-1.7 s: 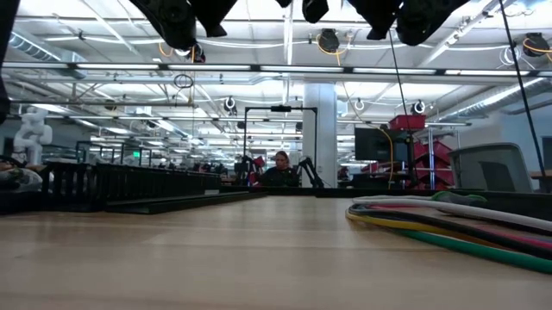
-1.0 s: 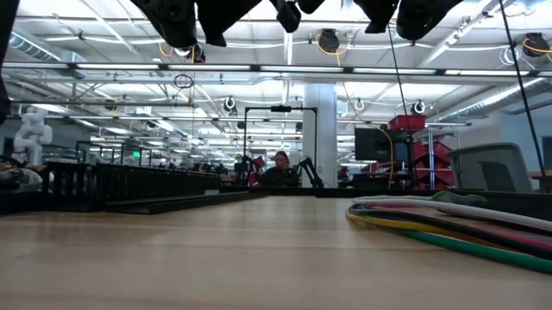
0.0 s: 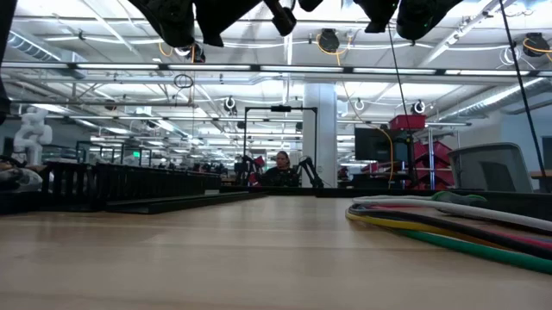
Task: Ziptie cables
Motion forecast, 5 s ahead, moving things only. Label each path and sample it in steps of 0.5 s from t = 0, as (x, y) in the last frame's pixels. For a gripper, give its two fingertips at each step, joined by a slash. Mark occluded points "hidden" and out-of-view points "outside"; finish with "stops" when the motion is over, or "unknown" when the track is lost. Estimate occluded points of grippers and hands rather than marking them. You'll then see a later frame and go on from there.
black zip tie: (292, 4) (268, 17) (265, 38) (267, 59) (271, 69) (272, 71) (259, 65) (256, 64) (256, 64) (255, 65) (243, 46)
robot's left gripper: outside outside (247, 16)/(247, 8) (259, 30)/(260, 22) (253, 40)/(263, 29) (255, 41)/(271, 35) (258, 42)/(276, 37) (261, 38)/(271, 36) (266, 37)/(266, 37) (266, 38)/(267, 38) (266, 31)/(266, 31)
robot's right gripper: outside outside (271, 1)/(271, 1) outside (272, 18)/(272, 18) (281, 8)/(281, 8) (275, 8)/(275, 8) (274, 6)/(274, 6) (273, 4)/(273, 4) outside/(276, 5) outside

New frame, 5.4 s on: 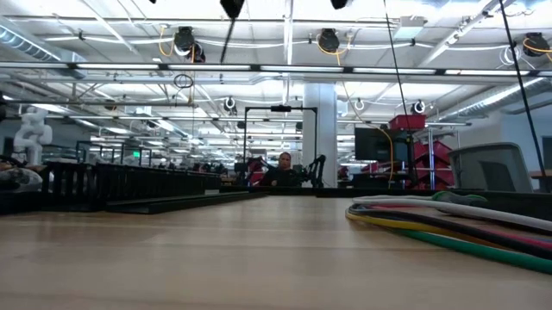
black zip tie: (230, 28) (229, 21) (216, 15) (223, 12) (228, 4) (225, 8) (225, 8) hidden hidden hidden hidden

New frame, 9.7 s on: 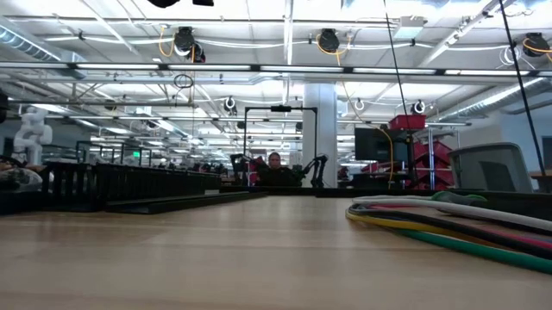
black zip tie: hidden hidden hidden hidden hidden hidden (257, 58) (278, 49) (265, 25) (267, 19) (269, 16)
robot's left gripper: outside outside outside outside outside outside (270, 45)/(270, 45) (285, 34)/(285, 34) (283, 29)/(283, 29) (287, 27)/(287, 27) (288, 27)/(288, 27)
robot's right gripper: outside outside outside outside outside outside/(302, 3) (305, 27)/(306, 36) (289, 52)/(292, 61) (271, 14)/(271, 32) (257, 3)/(255, 26) outside/(253, 4)

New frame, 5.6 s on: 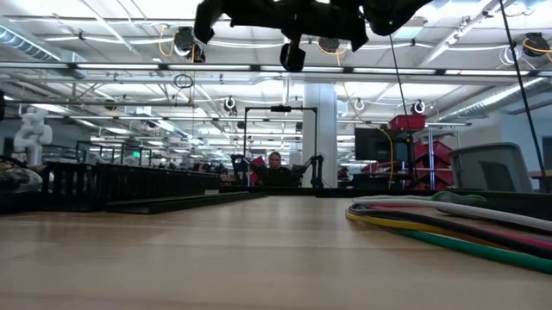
black zip tie: (273, 13) (277, 12) (278, 9) (279, 9) (279, 9) (278, 10) (278, 17) (294, 28) (310, 40) (295, 25) (288, 18)
robot's left gripper: (287, 24)/(286, 25) (281, 37)/(278, 41) (288, 26)/(286, 30) (284, 30)/(282, 34) (282, 29)/(281, 33) (273, 24)/(272, 27) (238, 50)/(238, 49) (270, 31)/(271, 27) (263, 34)/(265, 28) (259, 39)/(259, 34) (264, 0)/outside
robot's right gripper: (254, 10)/(254, 10) (257, 7)/(257, 7) outside/(258, 8) (259, 3)/(258, 6) (260, 8)/(260, 8) (263, 9)/(263, 9) outside outside outside outside outside

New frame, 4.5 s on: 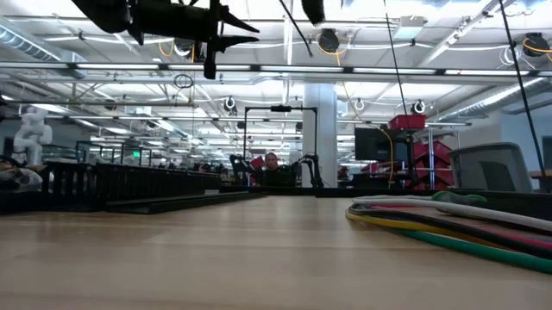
black zip tie: (295, 25) (288, 18) (283, 22) (276, 22) (270, 23) (270, 24) (269, 25) (270, 22) (273, 16) (269, 18) (268, 21)
robot's left gripper: (259, 39)/(259, 34) (264, 0)/outside outside outside outside outside outside (270, 5)/(270, 5) outside (276, 2)/(276, 2) (276, 1)/(276, 1)
robot's right gripper: outside outside outside outside outside outside outside outside outside (286, 13)/(296, 31) (296, 31)/(306, 46)

